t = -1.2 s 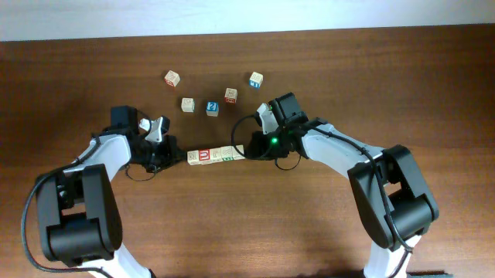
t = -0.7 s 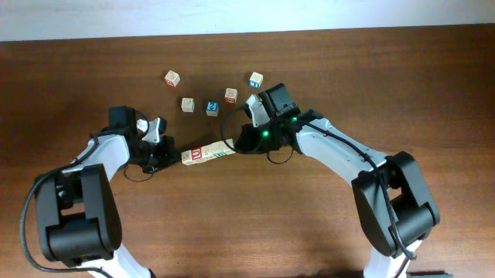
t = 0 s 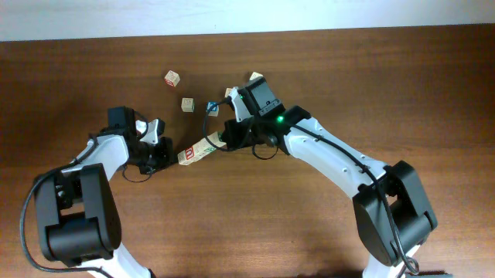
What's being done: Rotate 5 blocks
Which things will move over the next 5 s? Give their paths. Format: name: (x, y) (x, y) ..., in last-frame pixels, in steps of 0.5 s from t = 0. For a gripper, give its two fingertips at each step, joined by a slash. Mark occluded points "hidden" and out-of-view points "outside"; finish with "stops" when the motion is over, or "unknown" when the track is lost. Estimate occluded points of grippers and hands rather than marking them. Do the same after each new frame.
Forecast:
cream wooden picture block: (184, 158) (191, 158) stops
green-sided letter block: (208, 145) (196, 148) (195, 147) (192, 146) stops
green N letter block: (217, 140) (199, 144) (196, 142) (192, 141) stops
robot's left gripper: (179, 159)/(179, 159) (182, 157)/(182, 157) (186, 158)/(186, 158) (162, 160)/(162, 160) (162, 160)/(162, 160) (162, 160)/(162, 160) (162, 160)/(162, 160) (115, 127)/(150, 119) (101, 122)/(142, 117) stops
robot's right gripper: (222, 139)/(222, 139) (199, 147)/(200, 147) (196, 143)/(196, 143) (193, 139)/(193, 139) (187, 140)/(187, 140) (187, 140)/(187, 140) (186, 136)/(186, 136) (297, 87)/(340, 78) (350, 132)/(404, 126) (391, 140)/(446, 140) (353, 165)/(395, 161)

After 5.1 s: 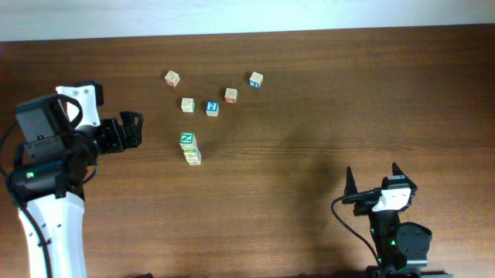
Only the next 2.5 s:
robot's left gripper: (100, 122)/(141, 117) (100, 122)/(141, 117) (89, 132)/(134, 126) (116, 165)/(162, 169) (118, 175)/(161, 177) (118, 175)/(161, 177)

